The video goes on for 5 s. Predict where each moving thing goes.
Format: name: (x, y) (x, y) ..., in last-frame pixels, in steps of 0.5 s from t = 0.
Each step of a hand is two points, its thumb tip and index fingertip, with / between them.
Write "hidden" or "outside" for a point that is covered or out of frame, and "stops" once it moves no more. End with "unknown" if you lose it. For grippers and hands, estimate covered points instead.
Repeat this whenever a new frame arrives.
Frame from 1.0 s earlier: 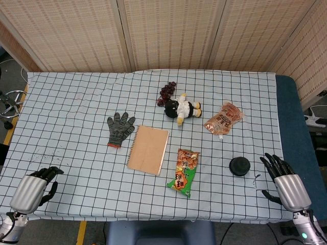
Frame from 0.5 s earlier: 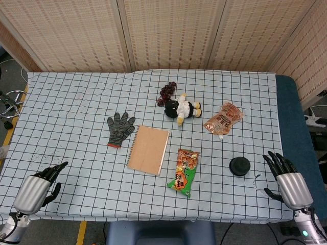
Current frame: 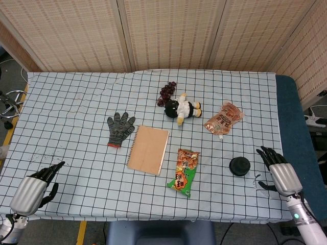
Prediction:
black dice cup cover: (240, 166) (240, 166) (240, 166) (241, 166) (241, 167) (239, 166) (227, 168) (258, 158) (236, 163) (234, 167) (245, 161)
black dice cup base: (239, 166) (239, 166) (239, 166) (240, 166) (240, 167) (238, 166) (226, 168) (257, 158) (235, 163) (232, 167) (244, 161)
right robot hand: (259, 182)/(256, 150) (244, 179)/(241, 148) (237, 179)/(234, 150) (238, 177)/(235, 155) (239, 178)/(237, 158) (238, 177)/(235, 156) (226, 180)/(223, 157) (256, 169)/(253, 147) (234, 175)/(231, 153) (230, 180)/(228, 156) (245, 173)/(240, 151)

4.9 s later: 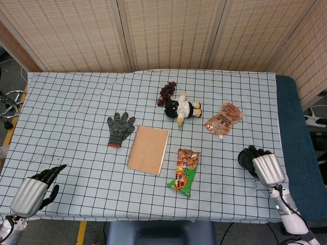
black dice cup cover: (249, 160) (226, 167) (229, 167) (240, 165) (244, 166) (242, 166) (242, 165) (242, 165) (242, 165) (245, 163) (254, 161)
black dice cup base: (248, 160) (225, 167) (228, 167) (239, 165) (243, 167) (241, 166) stops
right robot hand: (250, 171)/(245, 150) (227, 180)/(222, 157) (230, 179)/(227, 156) (240, 176)/(237, 154) (244, 177)/(240, 156) (246, 176)/(241, 151) (245, 176)/(240, 150) (244, 175)/(239, 152) (244, 174)/(239, 155) (244, 174)/(240, 156) (255, 170)/(252, 154)

